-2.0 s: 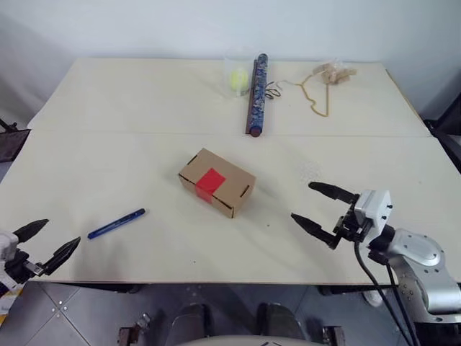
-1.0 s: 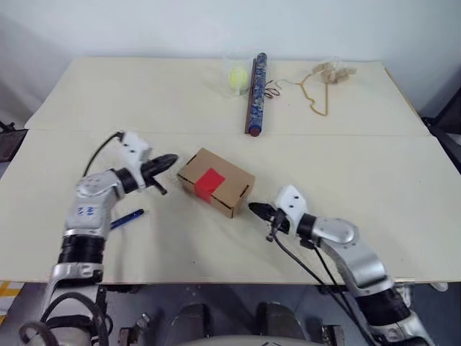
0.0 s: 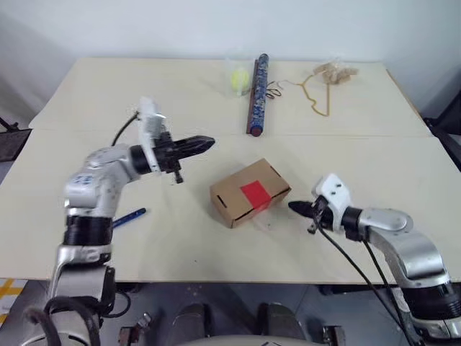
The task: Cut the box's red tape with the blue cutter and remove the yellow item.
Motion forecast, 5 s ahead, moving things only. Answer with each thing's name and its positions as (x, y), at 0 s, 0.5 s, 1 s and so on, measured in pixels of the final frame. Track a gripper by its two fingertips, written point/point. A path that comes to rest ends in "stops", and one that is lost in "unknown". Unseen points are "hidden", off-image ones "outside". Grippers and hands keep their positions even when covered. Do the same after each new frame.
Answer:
cardboard box with red tape: (250, 193) (267, 197) (279, 200) (279, 200) (279, 200) (279, 200) (270, 200) (273, 200) (276, 200) (281, 200) (283, 200)
blue cutter: (117, 223) (117, 223) (117, 223) (117, 223) (119, 224) (119, 224) (108, 231) (111, 230) (117, 226) (150, 233) (211, 246)
left gripper: (215, 139)/(215, 142) (242, 185)/(242, 187) (248, 209)/(249, 213) (185, 185)/(191, 199) (57, 207)/(77, 231) (62, 206)/(76, 236) (98, 222)/(104, 252) (100, 224)/(106, 241) (108, 228)/(110, 235) (143, 234)/(143, 239) (200, 242)/(200, 250)
right gripper: (288, 203)/(288, 205) (293, 192)/(293, 195) (300, 184)/(299, 189) (321, 177)/(314, 196) (302, 192)/(297, 241) (281, 205)/(282, 260) (287, 207)/(287, 257) (286, 203)/(285, 253) (281, 201)/(281, 251) (287, 203)/(285, 251) (295, 223)/(294, 257)

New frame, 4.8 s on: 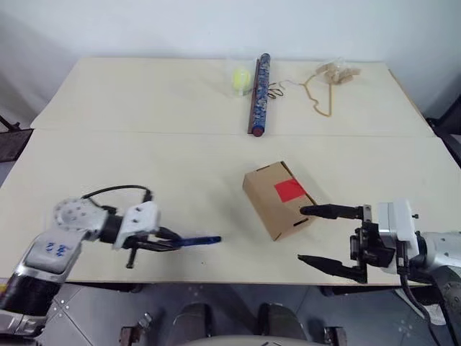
blue cutter: (189, 242) (243, 251) (264, 256) (264, 257) (264, 258) (274, 232) (281, 234) (289, 236) (293, 234) stops
left gripper: (181, 238)/(181, 247) (228, 248)/(228, 254) (248, 253)/(248, 259) (250, 254)/(250, 261) (249, 254)/(249, 261) (260, 227)/(258, 235) (267, 228)/(265, 236) (274, 229)/(272, 237) (277, 229)/(275, 237) stops
right gripper: (300, 210)/(297, 256) (287, 242)/(288, 258) (277, 254)/(279, 259) (265, 253)/(266, 259) (252, 254)/(253, 259) (303, 226)/(295, 250) (294, 227)/(288, 243) (285, 228)/(282, 236) (283, 230)/(281, 234) (281, 228)/(280, 233) (280, 227)/(278, 232)

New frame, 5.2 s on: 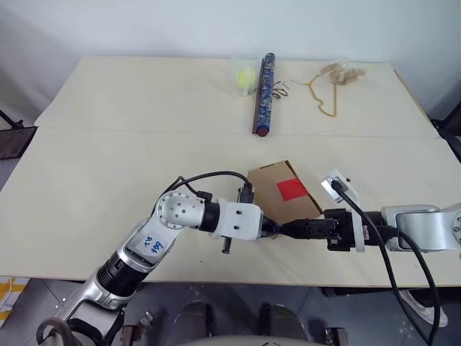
cardboard box with red tape: (284, 200) (284, 200) (285, 200) (288, 200) (287, 199) (286, 199) (286, 199) (287, 199) (289, 200) (292, 202) (295, 205)
blue cutter: (292, 231) (296, 231) (323, 225) (367, 207) (349, 190) (330, 174) (326, 173) (326, 175) (329, 178) (332, 184) (336, 190)
left gripper: (277, 226)/(275, 234) (268, 219)/(266, 231) (237, 187)/(237, 210) (262, 178)/(262, 181) (270, 178)/(270, 181) (279, 179)/(278, 182) (279, 180)/(279, 183) (280, 180)/(280, 183) (283, 182)/(283, 185) (287, 186)/(286, 188) (291, 188)/(290, 191)
right gripper: (279, 227)/(278, 231) (287, 228)/(286, 232) (330, 222)/(329, 228) (378, 206)/(376, 212) (355, 189)/(353, 195) (332, 172)/(330, 177) (327, 171)/(325, 176) (327, 173)/(325, 178) (330, 176)/(329, 181) (333, 183)/(332, 188) (337, 189)/(336, 194)

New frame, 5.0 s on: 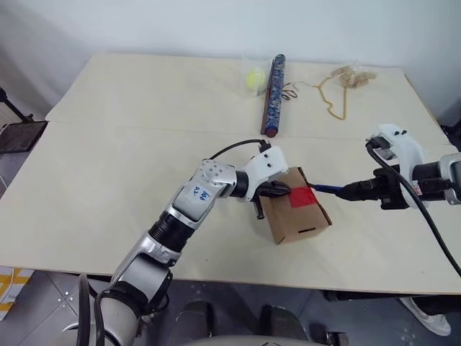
cardboard box with red tape: (295, 205) (296, 207) (295, 210) (293, 210) (287, 208) (287, 208) (281, 207) (250, 207) (231, 211) (227, 212) (227, 213)
blue cutter: (336, 190) (341, 207) (354, 222) (369, 216) (378, 200) (378, 211) (378, 211) (378, 211) (378, 211) hidden hidden
left gripper: (291, 188)/(290, 191) (292, 191)/(291, 193) (292, 192)/(291, 194) (290, 191)/(290, 194) (261, 185)/(261, 187) (238, 202)/(238, 205) (246, 209)/(246, 212) (223, 207)/(223, 210) (203, 199)/(203, 201) (235, 190)/(234, 193) (240, 195)/(239, 198)
right gripper: (337, 189)/(336, 194) (344, 206)/(343, 211) (360, 221)/(358, 226) (377, 214)/(375, 220) (385, 198)/(384, 203) (377, 187)/(366, 197) (305, 202)/(305, 205) (274, 199)/(274, 202) (269, 209)/(265, 214) (269, 196)/(254, 206) (247, 192)/(246, 195)

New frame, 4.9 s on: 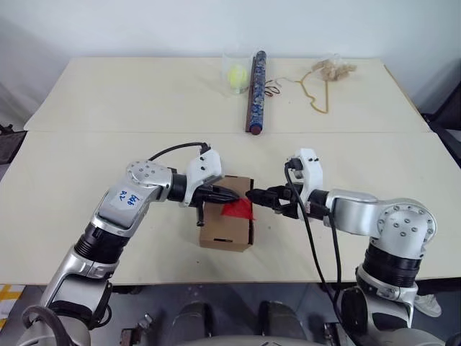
cardboard box with red tape: (227, 213) (227, 213) (230, 214) (234, 214) (235, 214) (235, 215) (236, 215) (236, 215) (243, 211) (261, 202) (279, 193)
left gripper: (240, 195)/(239, 198) (241, 196)/(241, 199) (244, 196)/(243, 199) (247, 195)/(246, 198) (246, 196)/(245, 198) (245, 196)/(244, 199) (240, 196)/(239, 199) (235, 196)/(235, 199) (237, 197)/(236, 200) (245, 198)/(244, 201) (253, 199)/(252, 202)
right gripper: (246, 192)/(246, 195) (249, 192)/(249, 195) (258, 204)/(257, 207) (266, 215)/(265, 218) (269, 220)/(268, 223) (272, 219)/(271, 222) (280, 213)/(279, 215) (266, 212)/(265, 214) (261, 210)/(260, 213) (278, 201)/(278, 204) (295, 192)/(295, 195)

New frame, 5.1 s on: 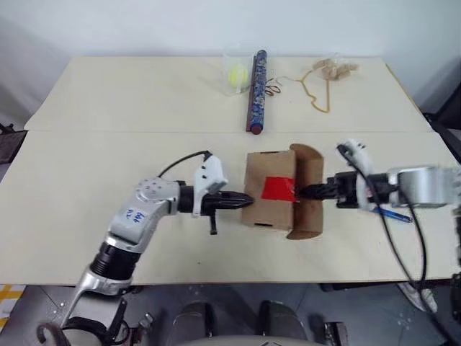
cardboard box with red tape: (282, 191) (283, 182) (281, 178) (277, 176) (292, 175) (297, 174) (285, 170) (287, 172) (290, 172) (293, 172) (295, 172)
left gripper: (254, 199)/(254, 202) (252, 191)/(251, 193) (248, 188)/(248, 190) (245, 188)/(245, 190) (260, 185)/(260, 187) (269, 184)/(269, 187) (254, 197)/(254, 200) (246, 184)/(259, 200) (258, 174)/(269, 191) (270, 165)/(279, 181) (277, 163)/(282, 172)
right gripper: (299, 190)/(299, 193) (298, 180)/(298, 183) (290, 173)/(290, 176) (284, 169)/(284, 172) (304, 170)/(304, 173) (308, 168)/(308, 171) (290, 160)/(290, 163) (282, 169)/(282, 172) (290, 166)/(290, 169) (297, 163)/(298, 166) (302, 161)/(303, 164)

